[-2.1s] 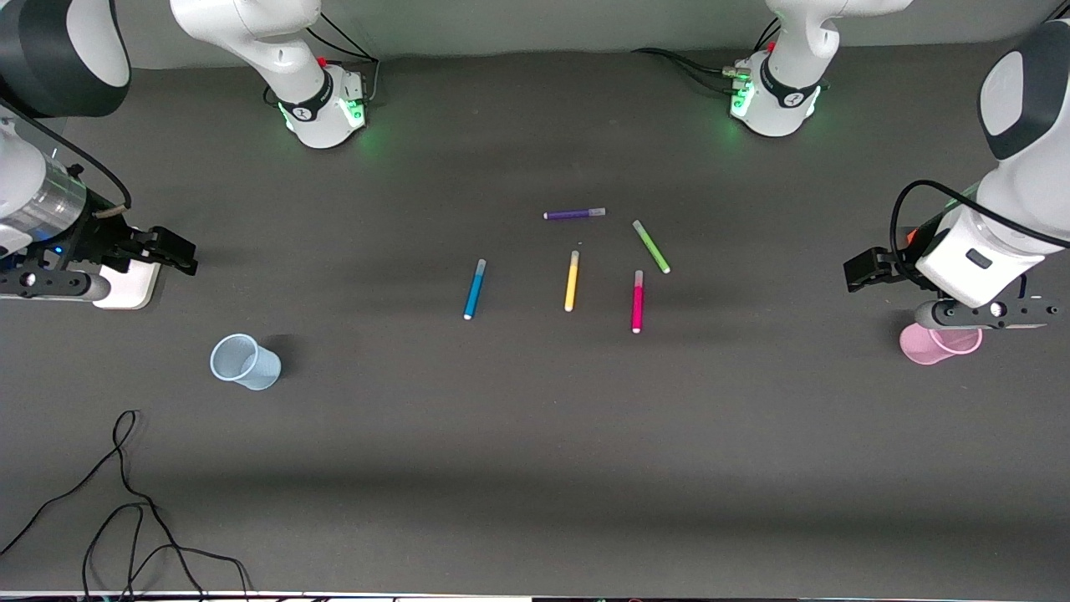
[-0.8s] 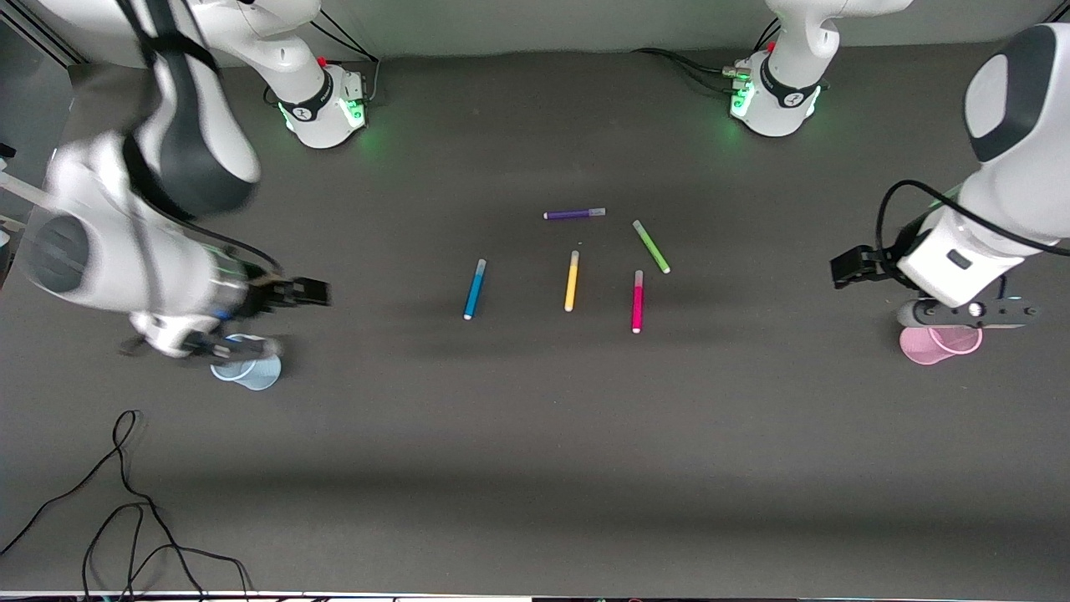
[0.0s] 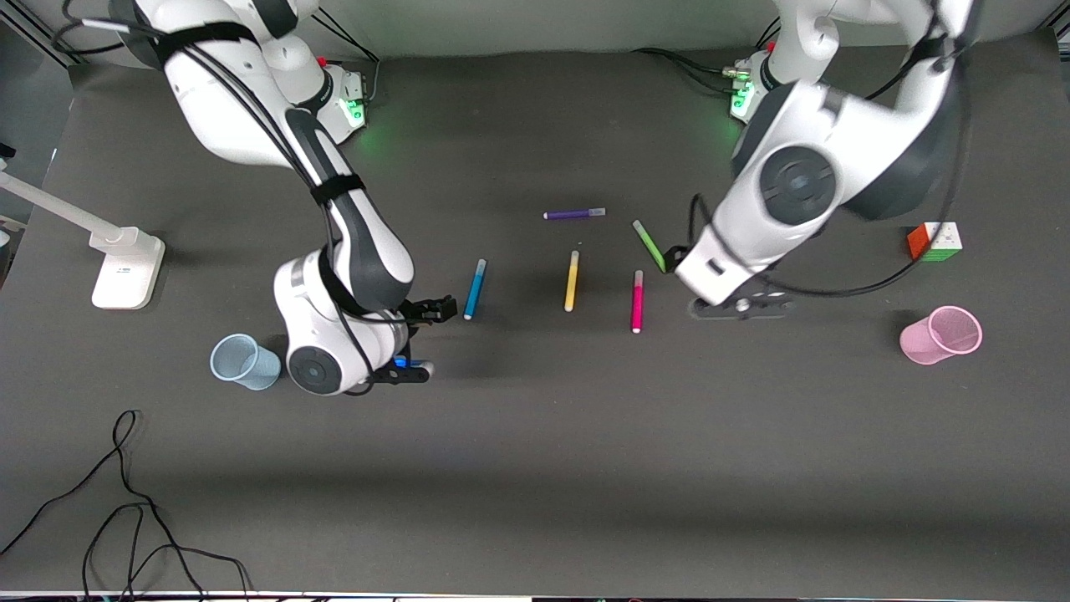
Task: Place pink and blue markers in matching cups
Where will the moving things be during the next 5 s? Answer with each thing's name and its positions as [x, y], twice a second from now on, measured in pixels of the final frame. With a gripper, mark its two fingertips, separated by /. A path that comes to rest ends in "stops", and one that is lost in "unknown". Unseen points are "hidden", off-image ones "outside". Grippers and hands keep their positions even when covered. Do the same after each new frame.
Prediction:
blue marker: [475, 289] [475, 289] [475, 289] [473, 290] [470, 290] [466, 292] [404, 327] [319, 356] [207, 378] [190, 366] [206, 365]
pink marker: [637, 301] hidden hidden hidden hidden hidden hidden [994, 317] [1018, 351] [1000, 353] [976, 338]
robot's left gripper: [680, 272]/[737, 270] [625, 299]/[671, 297] [622, 299]/[664, 298] [619, 304]/[647, 304] [628, 305]/[636, 305] [678, 299]/[687, 299] [864, 282]/[876, 284] [1027, 302]/[1039, 308] [1028, 345]/[1035, 354] [1007, 349]/[1011, 359] [939, 332]/[942, 341]
robot's right gripper: [406, 301]/[450, 299] [440, 301]/[481, 301] [444, 300]/[481, 300] [449, 298]/[477, 299] [460, 298]/[468, 298] [461, 304]/[468, 304] [411, 340]/[419, 342] [306, 382]/[315, 385] [190, 383]/[198, 388] [178, 365]/[185, 368] [190, 358]/[197, 361]

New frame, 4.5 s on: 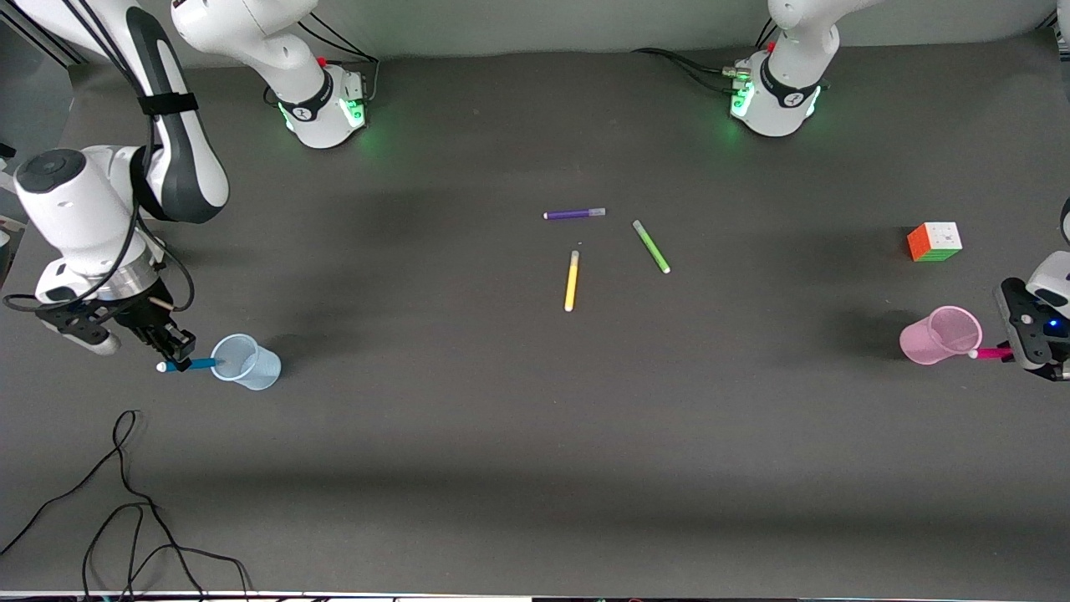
blue marker: [189, 365] [208, 365] [226, 366] [235, 367] stops
pink marker: [998, 353] [973, 337] [948, 321] [939, 317] [941, 321] stops
robot's left gripper: [1005, 349]/[1008, 358] [932, 331]/[935, 340] [926, 320]/[928, 329] [927, 315]/[929, 324] [933, 310]/[935, 319] [935, 297]/[945, 337] [948, 298]/[964, 347] [964, 301]/[996, 352] [951, 300]/[984, 331] [937, 290]/[970, 288] [898, 289]/[942, 275]
robot's right gripper: [178, 364]/[185, 368] [192, 358]/[199, 361] [200, 360]/[212, 365] [184, 351]/[221, 367] [175, 356]/[215, 373] [164, 346]/[208, 365] [142, 322]/[194, 339] [149, 279]/[203, 291] [131, 256]/[184, 265] [137, 254]/[191, 262] [139, 253]/[194, 261]

